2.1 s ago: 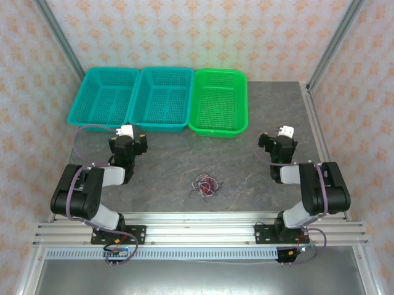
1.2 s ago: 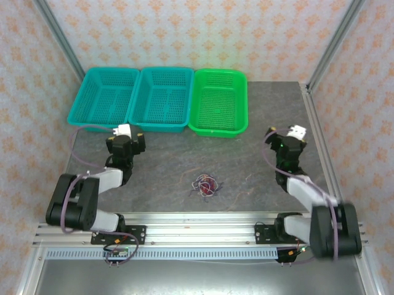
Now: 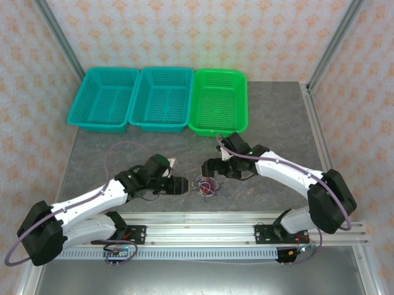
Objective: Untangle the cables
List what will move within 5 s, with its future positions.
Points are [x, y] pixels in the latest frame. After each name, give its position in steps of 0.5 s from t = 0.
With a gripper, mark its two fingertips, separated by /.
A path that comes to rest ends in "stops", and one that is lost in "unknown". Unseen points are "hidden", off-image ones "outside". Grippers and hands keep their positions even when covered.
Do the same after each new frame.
white cable: [204, 185] [205, 185] [206, 185] [213, 180] [235, 170] [233, 170] [230, 170] [214, 166] [208, 169] stops
red cable: [207, 186] [208, 186] [208, 185] [216, 179] [237, 168] [236, 169] [233, 171] [220, 167] [214, 170] stops
thin black cable: [206, 187] [206, 187] [206, 186] [214, 181] [235, 170] [233, 171] [228, 171] [217, 169] [213, 173] stops
thin black cable: [209, 186] [209, 186] [209, 186] [217, 181] [238, 170] [236, 171] [232, 172] [220, 169] [215, 173] stops
robot's left gripper: [177, 186]/[188, 186] [187, 195]/[193, 198] [189, 195]/[189, 195] [180, 174]/[180, 174] [166, 165]/[166, 165] [169, 163]/[169, 163] [180, 161]/[192, 163] [186, 155]/[199, 176] [182, 151]/[192, 169] [190, 156]/[194, 164] [195, 162]/[195, 162]
robot's right gripper: [205, 173]/[223, 174] [203, 177]/[221, 178] [202, 178]/[220, 179] [214, 176]/[215, 176] [230, 165]/[242, 168] [216, 156]/[236, 148] [226, 167]/[238, 169] [218, 164]/[219, 163] [211, 168]/[212, 168] [208, 170]/[209, 170] [207, 168]/[207, 168]

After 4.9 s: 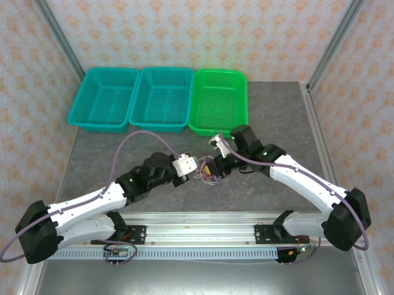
white cable: [206, 170] [219, 162] [232, 165] [233, 162] [235, 159] [236, 160] [228, 153] [222, 158] [225, 159] [223, 159] [231, 159]
red cable: [211, 170] [222, 163] [236, 163] [236, 160] [237, 157] [239, 157] [231, 149] [224, 152] [227, 152] [226, 152] [231, 147]
thin black cable: [210, 173] [215, 165] [222, 158] [226, 159] [230, 160] [234, 161] [229, 157] [222, 162] [227, 169] [224, 167] [219, 159]
thin black cable: [213, 173] [220, 167] [235, 166] [236, 163] [236, 160] [238, 161] [232, 155] [225, 159] [227, 160] [226, 160] [233, 158]
robot's left gripper: [195, 163]/[195, 163] [192, 157]/[192, 157] [188, 150]/[188, 150] [190, 149]/[190, 149] [168, 140]/[169, 141] [161, 150]/[161, 150] [164, 155]/[177, 161] [206, 146]/[215, 157] [221, 149]/[222, 152] [219, 144]/[222, 148] [212, 139]/[212, 139]
robot's right gripper: [206, 169]/[207, 168] [222, 159]/[226, 159] [232, 162]/[249, 165] [208, 161]/[227, 148] [225, 148]/[233, 148] [238, 148]/[240, 148] [229, 138]/[230, 138] [216, 145]/[218, 145] [217, 147]/[218, 147] [214, 147]/[215, 146] [221, 146]/[229, 146]

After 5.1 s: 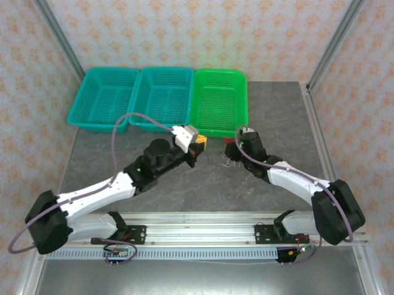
white cable: [233, 159] [254, 161] [262, 163] [260, 159] [260, 159] [260, 159] [260, 159] [252, 159] [233, 157] [219, 159] [216, 164]
red cable: [231, 146] [251, 151] [271, 149] [265, 152] [264, 152] [264, 153] [264, 153] [257, 152] [239, 148] [226, 151] [223, 159]
thin black cable: [219, 157] [212, 153] [180, 154] [182, 159] [214, 118] [228, 97] [221, 111] stops
thin black cable: [234, 158] [254, 159] [266, 159] [263, 158] [263, 158] [263, 158] [263, 158] [255, 157] [236, 155] [222, 156] [219, 161]
robot's left gripper: [206, 138]/[206, 138] [171, 140]/[171, 140] [161, 145]/[161, 145] [175, 136]/[175, 136] [214, 59]/[214, 59] [230, 66]/[231, 66] [205, 76]/[226, 82] [186, 117]/[207, 131] [181, 143]/[198, 151] [189, 159]/[196, 158] [197, 152]/[205, 153]
robot's right gripper: [228, 147]/[235, 148] [252, 155]/[257, 161] [266, 153]/[270, 161] [263, 126]/[275, 140] [263, 118]/[274, 131] [264, 125]/[274, 138] [262, 133]/[276, 149] [258, 148]/[270, 157] [242, 150]/[242, 150] [219, 151]/[230, 159] [233, 148]/[242, 154]

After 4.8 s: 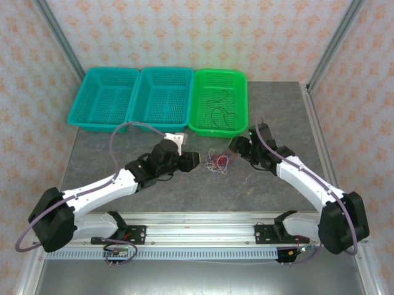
white cable: [216, 163] [216, 164] [216, 165] [217, 165] [219, 162] [225, 160] [232, 156] [231, 150] [220, 157] [217, 158] [228, 150]
red cable: [223, 159] [222, 160] [223, 159] [224, 159] [224, 155] [231, 149] [240, 142] [238, 135] [220, 140] [216, 142] [226, 137]
thin black cable: [219, 160] [219, 161] [219, 161] [220, 161] [219, 159] [218, 157] [218, 156] [224, 154] [217, 162] [214, 165] [221, 159]
robot's left gripper: [190, 155]/[199, 156] [210, 153]/[217, 158] [222, 148]/[226, 154] [227, 156]/[227, 156] [228, 147]/[228, 147] [225, 142]/[225, 142] [185, 139]/[185, 139] [187, 166]/[191, 170] [191, 143]/[200, 158] [207, 141]/[212, 150] [210, 145]/[210, 145]
robot's right gripper: [233, 145]/[244, 152] [230, 152]/[239, 157] [239, 148]/[248, 153] [239, 148]/[248, 154] [228, 150]/[239, 156] [227, 155]/[231, 158] [249, 149]/[251, 152] [246, 145]/[246, 145] [223, 149]/[223, 149] [218, 151]/[218, 151] [226, 142]/[231, 141]

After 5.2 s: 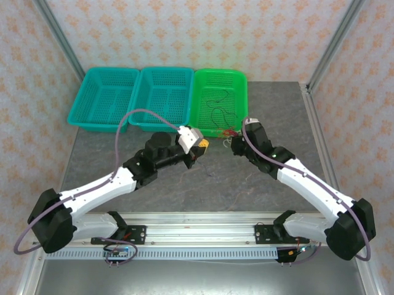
white cable: [235, 145] [279, 157] [268, 150] [256, 143] [256, 143] [257, 143] [247, 150] [234, 160] [223, 168] [230, 163] [259, 162]
red cable: [231, 134] [276, 150] [265, 142] [252, 133] [252, 133] [252, 132] [243, 141] [230, 153] [219, 163] [224, 162] [249, 164]
thin black cable: [225, 155] [250, 170] [247, 163] [242, 155] [238, 157] [238, 157] [231, 156] [222, 155] [214, 154] [210, 151] [205, 151]
robot's left gripper: [208, 142]/[208, 142] [185, 134]/[185, 134] [207, 153]/[214, 162] [238, 146]/[244, 155] [250, 144]/[251, 145] [250, 144]/[250, 144] [237, 152]/[237, 152] [220, 161]/[220, 161] [217, 161]/[217, 161] [207, 160]/[207, 160] [191, 161]/[191, 161]
robot's right gripper: [236, 140]/[241, 140] [282, 161]/[283, 162] [262, 153]/[262, 153] [252, 143]/[253, 143] [254, 141]/[255, 142] [255, 141]/[256, 141] [247, 156]/[253, 160] [233, 168]/[246, 173] [219, 171]/[233, 170] [251, 161]/[251, 161] [288, 166]/[288, 166]

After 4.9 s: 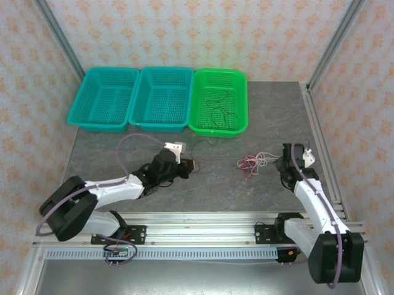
white cable: [259, 162] [262, 163] [265, 165] [268, 166] [268, 166] [268, 166] [268, 167] [262, 167] [245, 162] [233, 164] [232, 164]
red cable: [249, 165] [254, 162] [259, 159] [264, 157] [264, 157] [264, 157] [264, 157] [259, 155] [243, 153] [230, 154] [229, 154]
thin black cable: [204, 152] [206, 140] [209, 127] [211, 114] [215, 115] [220, 116] stops
robot's left gripper: [193, 161]/[193, 161] [158, 161]/[158, 161] [176, 153]/[176, 153] [200, 85]/[200, 85] [216, 47]/[216, 47] [213, 93]/[223, 93] [193, 80]/[209, 83] [196, 143]/[210, 152] [195, 157]/[207, 168] [208, 166]/[217, 174] [217, 160]/[220, 161]
robot's right gripper: [287, 166]/[287, 166] [299, 167]/[299, 167] [273, 159]/[278, 167] [268, 153]/[274, 163] [267, 151]/[273, 161] [267, 151]/[273, 162] [281, 154]/[289, 165] [265, 164]/[265, 164] [243, 156]/[243, 156] [232, 158]/[232, 158] [231, 158]/[232, 158]

